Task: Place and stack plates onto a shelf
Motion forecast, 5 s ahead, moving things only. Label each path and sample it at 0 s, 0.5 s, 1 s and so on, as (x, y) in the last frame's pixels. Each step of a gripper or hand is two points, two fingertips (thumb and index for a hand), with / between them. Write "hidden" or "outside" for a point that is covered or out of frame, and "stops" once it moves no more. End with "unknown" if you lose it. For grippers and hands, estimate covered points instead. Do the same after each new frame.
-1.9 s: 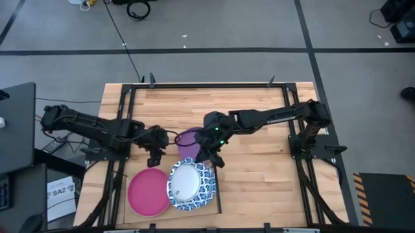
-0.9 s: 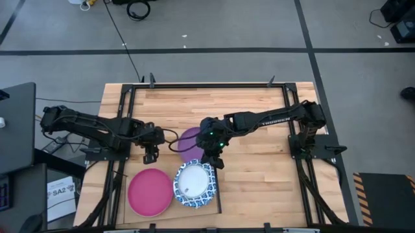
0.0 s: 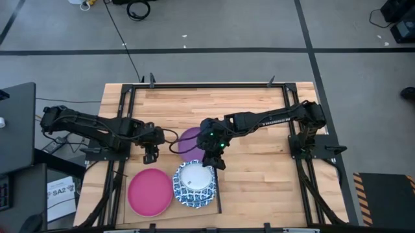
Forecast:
robot's left gripper: (158, 145)/(159, 150) (159, 145)/(159, 150) (159, 145)/(159, 150) (159, 145)/(159, 150) (159, 145)/(159, 150) (160, 145)/(160, 150) (160, 145)/(160, 150) (160, 145)/(161, 150) (176, 143)/(176, 148) (185, 130)/(186, 135) (183, 115)/(186, 119)
robot's right gripper: (203, 167)/(203, 165) (201, 165)/(199, 160) (197, 159)/(196, 152) (199, 163)/(199, 156) (194, 162)/(193, 156) (194, 159)/(193, 153) (200, 161)/(198, 155) (199, 160)/(197, 154) (200, 156)/(198, 150) (221, 149)/(218, 141) (233, 140)/(232, 133)

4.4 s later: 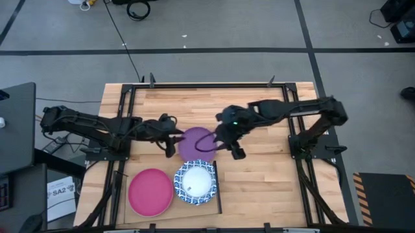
purple plate: (197, 145) (197, 145) (197, 145) (197, 144) (198, 143) (197, 144) (195, 142) (190, 134) (177, 144) (158, 173) (147, 192)
robot's left gripper: (184, 134)/(185, 139) (183, 116)/(186, 120) (183, 119)/(186, 122) (183, 127)/(186, 130) (183, 133)/(185, 137) (184, 135)/(185, 136) (184, 129)/(184, 130) (182, 114)/(182, 114) (171, 118)/(171, 118) (158, 146)/(158, 147) (147, 167)/(147, 168)
robot's right gripper: (217, 151)/(214, 144) (231, 140)/(231, 133) (234, 144)/(234, 137) stops

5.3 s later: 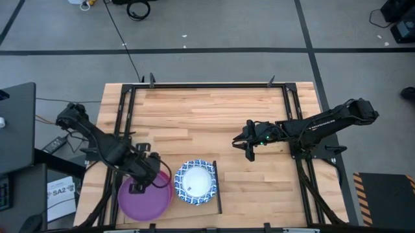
robot's left gripper: (149, 172)/(149, 173) (153, 169)/(153, 170) (153, 168)/(153, 169) (154, 165)/(153, 172) (168, 159)/(167, 167) (188, 133)/(188, 142) (165, 98)/(166, 108) (134, 100)/(136, 108) (138, 110)/(139, 117) (141, 119)/(141, 126) (147, 126)/(147, 133)
robot's right gripper: (233, 146)/(233, 140) (233, 146)/(233, 140) (233, 146)/(233, 140) (233, 146)/(233, 140) (228, 142)/(228, 136) (227, 123)/(227, 116) (245, 114)/(244, 107) (261, 114)/(260, 107) (273, 118)/(272, 111) (285, 118)/(284, 111) (283, 120)/(281, 113)

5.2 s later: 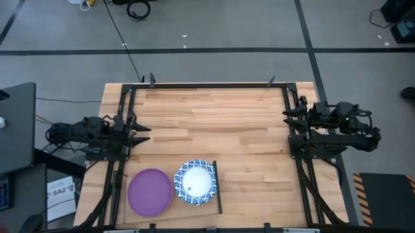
robot's left gripper: (151, 130)/(150, 138) (159, 134)/(158, 141) (161, 135)/(161, 143) (161, 135)/(161, 142) (162, 135)/(161, 143) (162, 135)/(161, 143) (162, 133)/(162, 140) (162, 131)/(162, 138) stops
robot's right gripper: (283, 120)/(281, 113) (275, 122)/(274, 115) (263, 123)/(264, 117) (259, 127)/(259, 121) (257, 130)/(258, 124) stops

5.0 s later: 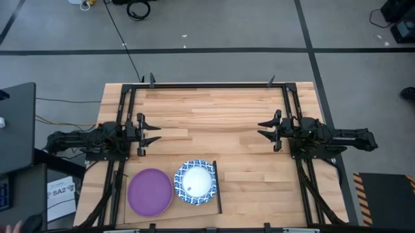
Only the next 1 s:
human hand: (8, 226)/(20, 221) (14, 230)/(27, 221) (15, 231)/(29, 221)

